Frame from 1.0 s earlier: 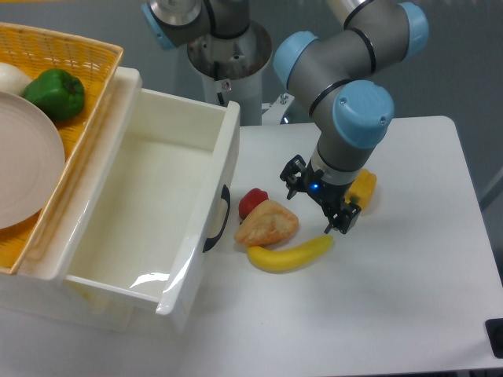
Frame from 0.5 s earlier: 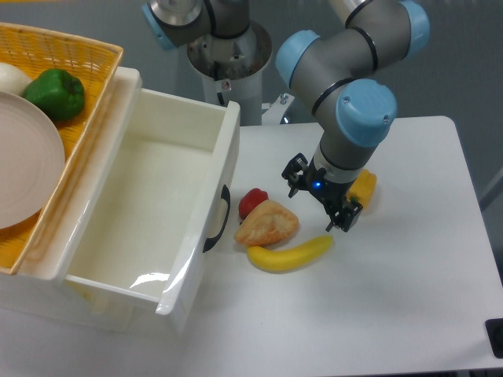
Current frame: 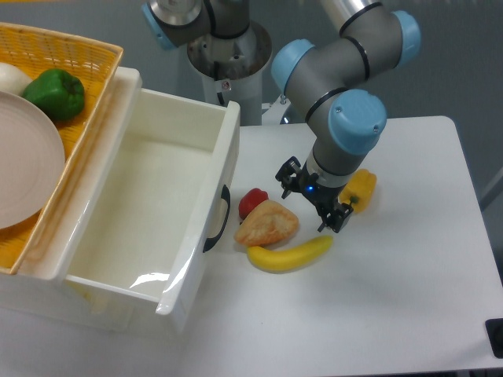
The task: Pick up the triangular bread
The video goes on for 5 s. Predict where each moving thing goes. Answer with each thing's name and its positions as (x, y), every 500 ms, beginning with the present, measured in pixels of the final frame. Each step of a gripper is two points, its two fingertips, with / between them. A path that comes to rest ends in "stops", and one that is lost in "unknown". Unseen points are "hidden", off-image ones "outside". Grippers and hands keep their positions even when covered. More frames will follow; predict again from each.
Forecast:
triangular bread: (267, 225) (267, 225) (267, 225) (267, 225) (267, 226) (266, 230) (267, 237) (275, 239) (283, 240) (293, 234) (308, 216)
gripper: (320, 226)/(286, 196) (309, 228)/(278, 198) (298, 226)/(269, 196) (289, 231)/(262, 201) (286, 232)/(259, 202) (287, 236)/(261, 208) (280, 236)/(263, 220) (272, 230)/(272, 230) (285, 233)/(285, 233) (297, 223)/(297, 223) (316, 202)/(316, 202)

